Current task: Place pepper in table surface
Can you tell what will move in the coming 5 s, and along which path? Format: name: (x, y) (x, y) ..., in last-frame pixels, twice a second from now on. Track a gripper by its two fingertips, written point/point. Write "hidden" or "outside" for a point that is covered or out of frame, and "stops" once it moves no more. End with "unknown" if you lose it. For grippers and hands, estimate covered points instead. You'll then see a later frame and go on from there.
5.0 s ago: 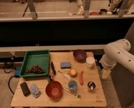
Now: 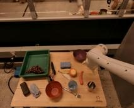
robot's right gripper: (94, 74)/(82, 64) (91, 76)/(79, 67) (90, 77)/(78, 69) (89, 79)/(77, 71) (88, 80)/(76, 73) (88, 81)/(76, 74) (89, 82)/(76, 75) (87, 82)/(79, 78) (85, 80)/(82, 79) (85, 77)/(82, 75) (85, 79)/(74, 75)

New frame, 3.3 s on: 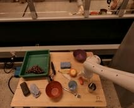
long red pepper: (81, 78) (81, 78) (81, 78) (81, 78) (81, 78) (81, 78) (81, 78) (81, 78) (81, 77) (80, 76) (80, 75)
yellow-orange apple: (73, 72) (73, 72) (73, 72) (73, 72) (73, 72) (73, 72) (73, 72) (74, 71) (74, 70) (75, 70) (76, 69)
robot's right gripper: (88, 83)/(77, 76) (85, 81)/(81, 79) (85, 77)/(82, 76) (85, 79)/(77, 75) (85, 80)/(72, 75) (85, 80)/(72, 75) (85, 80)/(72, 75) (85, 79)/(73, 75) (85, 80)/(72, 76) (84, 81)/(71, 77) (81, 80)/(74, 78)

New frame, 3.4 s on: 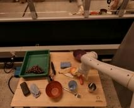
long red pepper: (81, 78) (81, 77) (81, 76) (80, 75) (80, 74) (79, 73) (79, 72) (79, 71) (79, 71) (79, 70) (78, 69)
yellow-orange apple: (73, 71) (74, 70) (75, 70) (75, 69) (76, 68) (77, 68) (77, 67) (78, 67) stops
robot's right gripper: (85, 80)/(73, 75) (85, 80)/(72, 76) (84, 80)/(71, 77) (81, 80)/(74, 78) (81, 80)/(73, 78) (79, 77)/(78, 76) (78, 74)/(78, 74) (79, 74)/(76, 73) (80, 73)/(76, 72) (80, 72)/(75, 71) (79, 72)/(75, 71)

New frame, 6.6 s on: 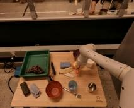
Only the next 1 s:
long red pepper: (78, 67) (82, 68) (84, 67)
robot's right gripper: (80, 70)/(74, 69) (81, 71)/(80, 70) (83, 70)/(82, 70)

